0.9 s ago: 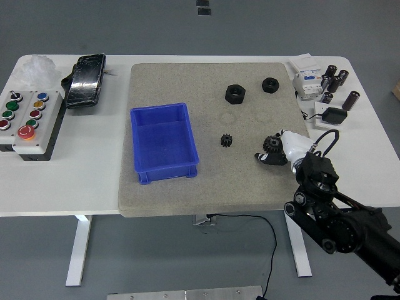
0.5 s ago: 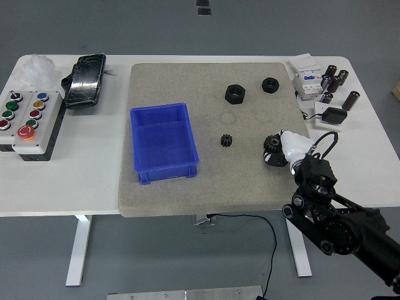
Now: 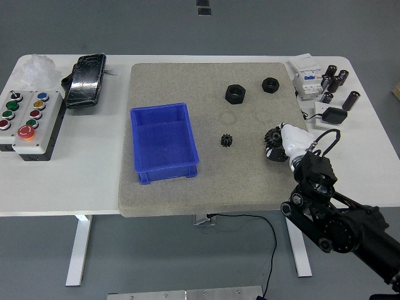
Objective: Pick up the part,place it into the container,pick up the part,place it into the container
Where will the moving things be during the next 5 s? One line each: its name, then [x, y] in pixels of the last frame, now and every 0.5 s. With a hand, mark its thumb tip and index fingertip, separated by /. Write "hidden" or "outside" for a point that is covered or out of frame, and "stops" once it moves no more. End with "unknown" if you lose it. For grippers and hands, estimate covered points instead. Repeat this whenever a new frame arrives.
large black gear: [274, 137] [257, 123] [207, 118] [180, 127] [171, 137] [167, 144] stops
small black gear: [226, 141] [226, 141] hidden hidden hidden [226, 141] [226, 141] [224, 144] [226, 142] [196, 118] [163, 147]
white and black robot hand: [267, 147]/[275, 129] [251, 133]/[259, 114] [203, 131]/[207, 108] [178, 140]/[178, 116] [188, 135]/[194, 99] [217, 131]/[231, 91] [220, 146]/[234, 110] [215, 148]/[222, 129] [219, 142]/[222, 133] [190, 122]/[192, 108] [161, 145]/[160, 123]

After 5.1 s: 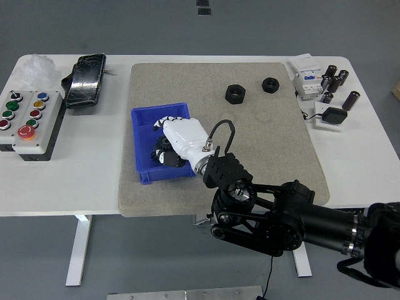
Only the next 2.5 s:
small black gear: [157, 155] [149, 163] stops
white and black robot hand: [156, 152]/[154, 128] [184, 109]/[193, 85] [270, 109]/[270, 94] [347, 101]/[353, 88] [380, 93]/[389, 81] [379, 91]/[387, 80]

